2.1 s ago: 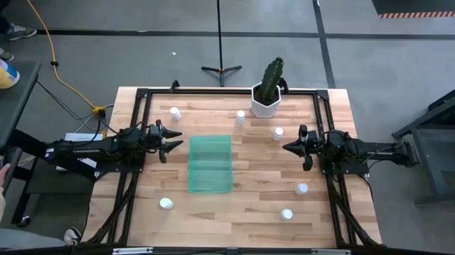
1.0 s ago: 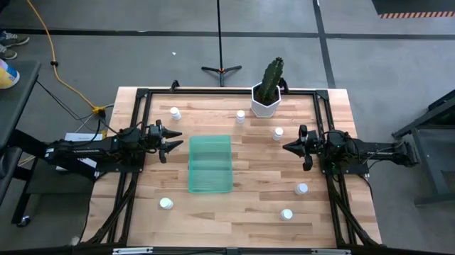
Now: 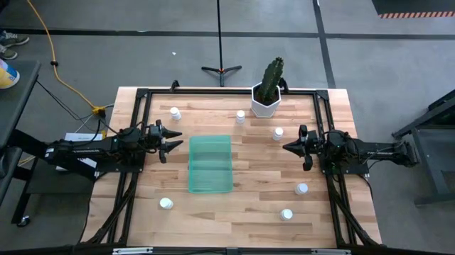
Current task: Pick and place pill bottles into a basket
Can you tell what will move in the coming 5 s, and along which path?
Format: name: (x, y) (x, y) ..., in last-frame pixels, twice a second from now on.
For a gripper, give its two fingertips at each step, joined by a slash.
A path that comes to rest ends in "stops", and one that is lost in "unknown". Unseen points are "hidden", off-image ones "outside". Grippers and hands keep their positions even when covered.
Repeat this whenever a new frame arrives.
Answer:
robot's right gripper: (282, 148)/(282, 147) (282, 147)/(282, 147) (282, 147)/(282, 147) (284, 136)/(284, 136) (287, 129)/(288, 126) (282, 128)/(286, 122) (274, 122)/(280, 117) (272, 121)/(280, 119) (273, 125)/(282, 123) (271, 130)/(283, 126) (272, 131)/(285, 128)

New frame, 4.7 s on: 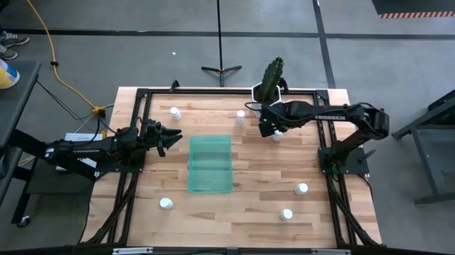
white pill bottle: (278, 134) (278, 134) (278, 134) (278, 134) (278, 134) (278, 134) hidden hidden hidden (235, 137) hidden
robot's right gripper: (271, 128)/(283, 125) (271, 132)/(283, 129) (269, 135)/(281, 133) (271, 135)/(281, 133) (273, 135)/(280, 133) (274, 135)/(280, 134) (267, 135)/(274, 133) (256, 133)/(262, 129) (247, 142)/(250, 135) (235, 142)/(237, 135) (220, 137)/(222, 130)

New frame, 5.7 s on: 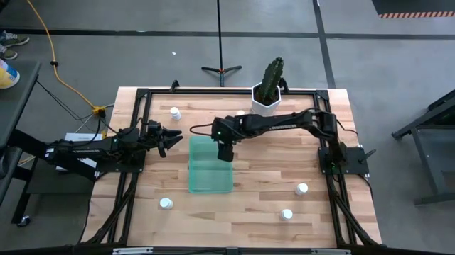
robot's right gripper: (219, 147)/(221, 140) (220, 150)/(221, 143) (222, 152)/(223, 144) (222, 153)/(224, 144) (212, 140)/(214, 130) (219, 119)/(223, 109) (199, 127)/(202, 118) (234, 124)/(239, 118) (267, 152)/(271, 146) (294, 174)/(301, 171) (297, 187)/(309, 182)

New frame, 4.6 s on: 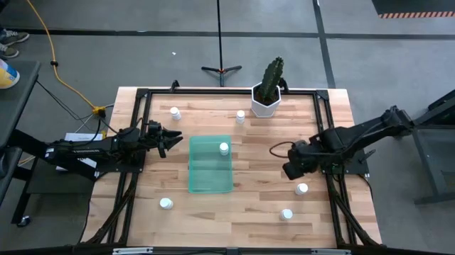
white pill bottle: (301, 189) (301, 189) hidden hidden hidden hidden hidden hidden (225, 142) (217, 157) hidden
robot's right gripper: (295, 177)/(303, 174) (295, 188)/(307, 184) (296, 191)/(307, 186) (296, 192)/(307, 187) (298, 191)/(305, 187) (296, 188)/(302, 185) (270, 166)/(276, 163) (248, 139)/(254, 135) (224, 145)/(228, 139) (218, 160)/(221, 154) (221, 161)/(224, 154)

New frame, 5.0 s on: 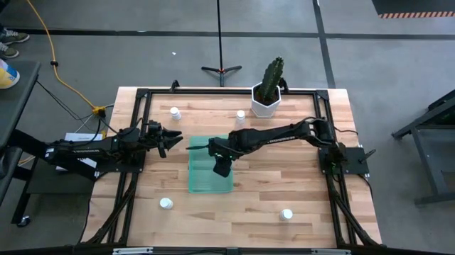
robot's right gripper: (221, 161)/(224, 154) (218, 162)/(220, 155) (220, 163)/(220, 156) (223, 163)/(223, 156) (223, 165)/(224, 156) (219, 164)/(220, 154) (214, 125)/(219, 117) (225, 110)/(234, 101) (234, 115)/(243, 106) (236, 120)/(244, 111) (236, 120)/(245, 111)

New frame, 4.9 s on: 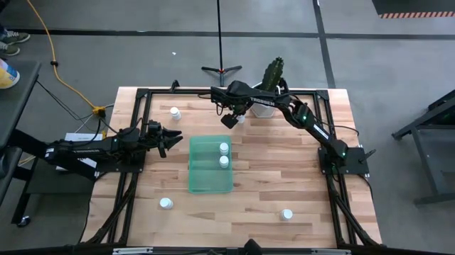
robot's right gripper: (236, 120)/(245, 111) (236, 120)/(244, 112) (238, 120)/(243, 116) (240, 120)/(244, 116) (237, 123)/(241, 118) (231, 134)/(235, 129) (221, 161)/(224, 155) (219, 173)/(224, 168) (222, 177)/(228, 172) stops

